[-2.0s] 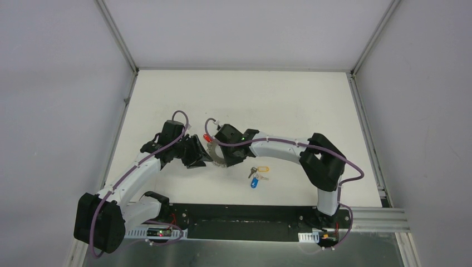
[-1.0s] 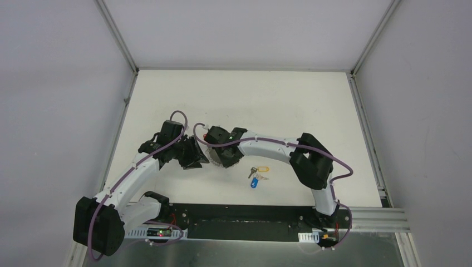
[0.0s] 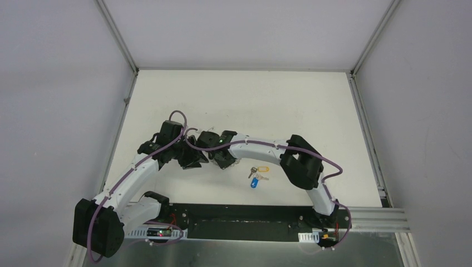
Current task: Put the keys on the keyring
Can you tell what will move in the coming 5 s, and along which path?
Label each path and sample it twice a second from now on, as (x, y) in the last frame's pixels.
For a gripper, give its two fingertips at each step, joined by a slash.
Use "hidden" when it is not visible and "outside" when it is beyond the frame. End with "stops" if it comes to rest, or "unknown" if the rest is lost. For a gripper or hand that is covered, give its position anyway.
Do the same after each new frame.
large metal keyring with small rings: (225, 151) (224, 151) (228, 162) (230, 163) (231, 162) (232, 161) (232, 162) (224, 163) (221, 161) (224, 153) (222, 152)
key with red tag: hidden hidden (218, 184) (233, 187) (237, 186) (236, 184) (233, 183) (227, 186) (224, 185) (223, 178) (220, 177)
robot's left gripper: (202, 163)/(208, 160) (200, 164)/(206, 161) (198, 142)/(204, 143) (212, 138)/(215, 144) (223, 148)/(223, 156) (225, 150)/(225, 156) (227, 154)/(227, 154) (219, 156)/(219, 156) (218, 155)/(218, 155) (222, 143)/(222, 143) (222, 139)/(222, 139)
robot's right gripper: (229, 164)/(229, 164) (226, 161)/(226, 161) (226, 150)/(226, 150) (230, 147)/(230, 147) (228, 153)/(228, 153) (227, 156)/(227, 156) (227, 154)/(227, 153) (233, 159)/(235, 139) (233, 163)/(235, 141) (229, 160)/(230, 143) (229, 156)/(233, 137)

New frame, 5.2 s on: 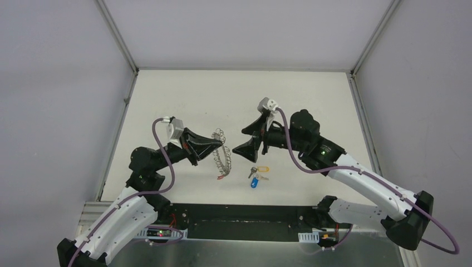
large metal keyring with small rings: (221, 152) (219, 155) (217, 158) stops
robot's left gripper: (221, 141)/(221, 141) (216, 146)/(216, 146) (215, 147)/(215, 147) (215, 148)/(215, 148) (215, 148)/(215, 148) (213, 148)/(213, 148) stops
robot's right gripper: (233, 148)/(241, 131) (253, 134)/(269, 131) (257, 163)/(273, 165) (257, 178)/(265, 177) (255, 173)/(261, 171) (257, 174)/(260, 173) (253, 174)/(254, 173) (254, 177)/(255, 176) (255, 175)/(259, 173) (255, 169)/(261, 167) (253, 166)/(257, 164)

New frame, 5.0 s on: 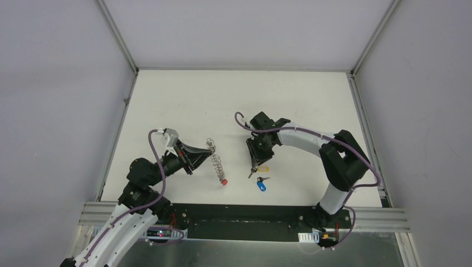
large metal keyring with small rings: (216, 159) (215, 159) (214, 160) (215, 159) (214, 159) (214, 160) (217, 161) (220, 163) (222, 165) stops
key with red tag: (224, 181) (222, 183) (218, 184) (222, 182) (221, 183) (219, 184) (221, 184) (224, 187) (223, 189) stops
key with yellow tag: (259, 170) (258, 172) (257, 173) (256, 175) (255, 176) (255, 172) (252, 155) (250, 153) (242, 161) (234, 166) (229, 166)
robot's left gripper: (211, 150)/(211, 150) (211, 150)/(211, 150) (211, 150)/(211, 150) (211, 150)/(211, 150) (211, 150)/(211, 150) (211, 150)/(211, 150) (213, 151)/(213, 151) (217, 151)/(217, 151) (220, 153)/(220, 153) (221, 157)/(221, 157) (221, 158)/(221, 158)
robot's right gripper: (253, 166)/(257, 164) (253, 167)/(256, 167) (254, 170)/(255, 169) (254, 173)/(256, 173) (255, 173)/(255, 173) (254, 168)/(254, 168) (253, 148)/(253, 148) (251, 142)/(251, 142) (240, 152)/(240, 152) (235, 161)/(235, 161) (229, 160)/(229, 160)

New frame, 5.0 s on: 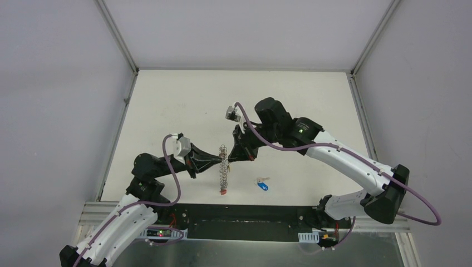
large metal keyring with small rings: (223, 167) (225, 168) (225, 168) (225, 168) (226, 167) (226, 167) (226, 167) (226, 167) (227, 169) (235, 174) (243, 176)
key with red tag: (223, 193) (226, 192) (226, 192) (227, 192) (227, 191) (226, 190) (226, 191) (226, 191) (226, 194) (231, 196) (233, 196)
key with yellow tag: (229, 166) (226, 165) (227, 165) (228, 165) (228, 165) (228, 164) (229, 165) (229, 166) (230, 168) (238, 172) (248, 176)
robot's right gripper: (229, 160)/(229, 160) (226, 157)/(226, 157) (226, 155)/(226, 155) (229, 155)/(229, 155) (230, 160)/(232, 155) (236, 166)/(242, 144) (228, 164)/(228, 154) (224, 161)/(224, 157) (224, 158)/(224, 158) (234, 165)/(234, 165) (244, 169)/(244, 169)

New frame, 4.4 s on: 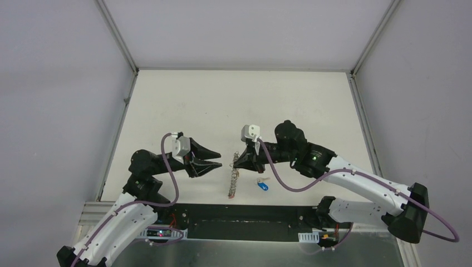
large metal keyring with small rings: (235, 174) (242, 176) (241, 176) (243, 177) (242, 177) (242, 176) (243, 175) (241, 170) (240, 170) (241, 172) (246, 177)
key with red tag: (231, 196) (233, 196) (233, 197) (237, 199) (235, 199) (235, 199) (236, 197) (236, 194) (238, 196) (235, 196) (244, 199)
key with yellow tag: (237, 172) (247, 175) (247, 176) (246, 176) (246, 176) (246, 176) hidden (245, 170) (244, 170) (245, 172) (249, 176)
robot's left gripper: (221, 154)/(222, 161) (226, 156)/(226, 162) (237, 162)/(236, 168) (243, 167)/(243, 169) (243, 168)/(243, 168) (244, 167)/(244, 167) (241, 166)/(241, 166) (241, 160)/(241, 160) (241, 161)/(241, 161) (241, 162)/(241, 162) (236, 159)/(236, 169)
robot's right gripper: (233, 165)/(233, 165) (243, 168)/(243, 168) (244, 170)/(244, 170) (243, 169)/(243, 169) (243, 169)/(243, 169) (243, 169)/(243, 169) (244, 171)/(246, 156) (245, 166)/(246, 156) (242, 167)/(242, 161) (241, 164)/(241, 164) (245, 168)/(245, 168)

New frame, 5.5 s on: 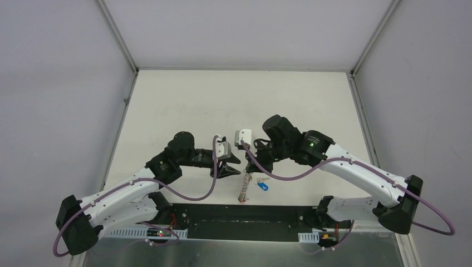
large metal keyring with small rings: (246, 178) (246, 178) (244, 176) (242, 175) (242, 173) (243, 173) (244, 173) (243, 172) (240, 171) (242, 171) (244, 172)
key with red tag: (243, 200) (243, 199) (241, 199) (240, 199) (241, 197) (242, 197) (243, 196) (243, 195) (234, 195) (236, 194) (244, 196)
robot's left gripper: (242, 161)/(242, 170) (246, 164)/(246, 169) (248, 169)/(248, 169) (243, 168)/(243, 168) (242, 164)/(242, 164) stops
robot's right gripper: (247, 170)/(247, 170) (247, 171)/(247, 171) (247, 170)/(247, 170) (248, 165)/(251, 153) (247, 168)/(248, 156) (247, 168)/(247, 162) (246, 164)/(246, 164) (247, 165)/(247, 165) (245, 171)/(246, 161) (246, 168)/(247, 157) (242, 166)/(242, 159)

